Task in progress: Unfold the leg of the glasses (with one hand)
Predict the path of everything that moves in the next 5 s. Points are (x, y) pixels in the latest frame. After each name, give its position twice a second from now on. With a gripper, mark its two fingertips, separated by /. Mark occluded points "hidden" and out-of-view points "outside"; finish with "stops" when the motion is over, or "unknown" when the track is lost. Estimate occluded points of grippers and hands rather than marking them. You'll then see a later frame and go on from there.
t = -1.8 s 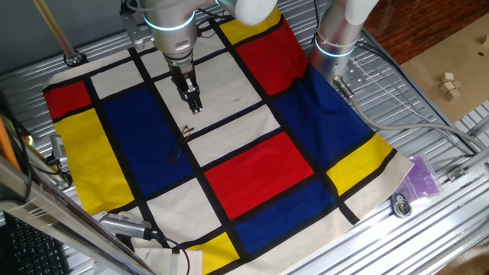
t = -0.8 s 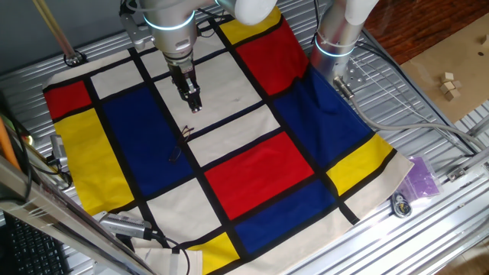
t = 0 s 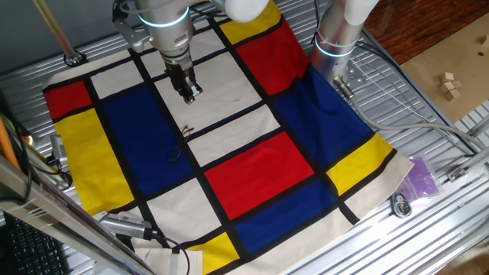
gripper: (191, 103)/(188, 100) (188, 103)/(188, 103) (178, 115)/(178, 115) (171, 130)/(171, 130) (173, 135)/(173, 135) (175, 139)/(175, 139) stops

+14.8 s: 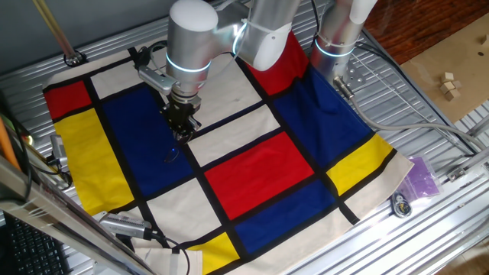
gripper: (179, 137)/(179, 137) (179, 137)/(179, 137) (179, 137)/(179, 137) (182, 140)/(177, 137) (180, 145)/(175, 142) (178, 149)/(173, 145) (176, 147)/(176, 146) stops

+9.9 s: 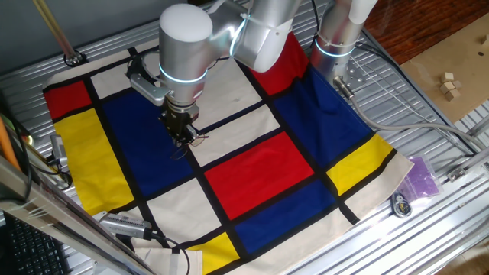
gripper: (179, 144)/(179, 144) (181, 143)/(180, 143) (181, 143)/(181, 143) (183, 145)/(178, 141) (183, 145)/(178, 142) (179, 147)/(174, 143) (177, 148)/(173, 144) (180, 146)/(176, 142) (182, 146)/(179, 142) (185, 145)/(183, 141) (191, 146)/(189, 141)

